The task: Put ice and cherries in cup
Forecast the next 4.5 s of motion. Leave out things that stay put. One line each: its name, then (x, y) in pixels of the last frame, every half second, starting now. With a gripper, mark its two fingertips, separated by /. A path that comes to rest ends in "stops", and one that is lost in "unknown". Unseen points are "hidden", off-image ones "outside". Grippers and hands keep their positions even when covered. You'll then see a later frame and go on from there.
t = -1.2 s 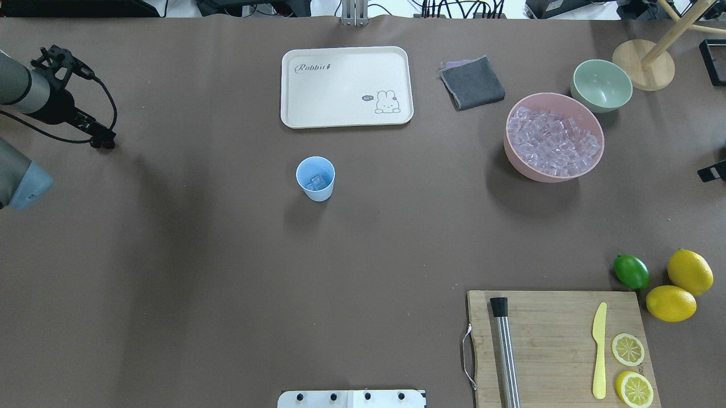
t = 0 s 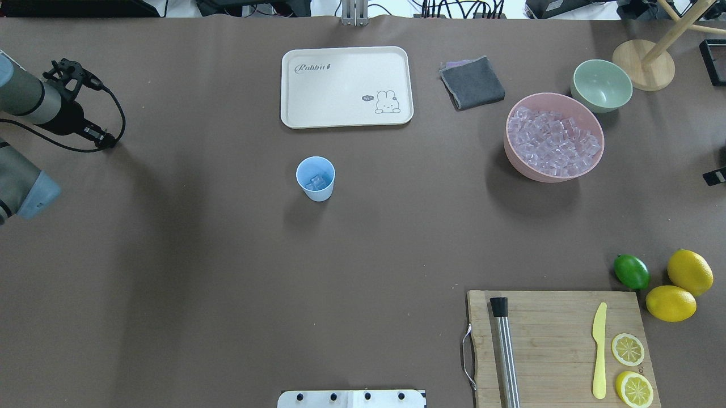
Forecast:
dark red cherries: (104, 147) (121, 107) (172, 92) (239, 119) (306, 145) (315, 164) (317, 171) (313, 181) stops
robot's left gripper: (100, 136)/(113, 144) (112, 103)/(123, 109) (198, 78)/(211, 82) (298, 114)/(312, 117) (314, 139)/(328, 141) (312, 157)/(326, 159) (317, 167)/(331, 169) (300, 155)/(334, 161) (200, 85)/(241, 87) outside/(31, 60)

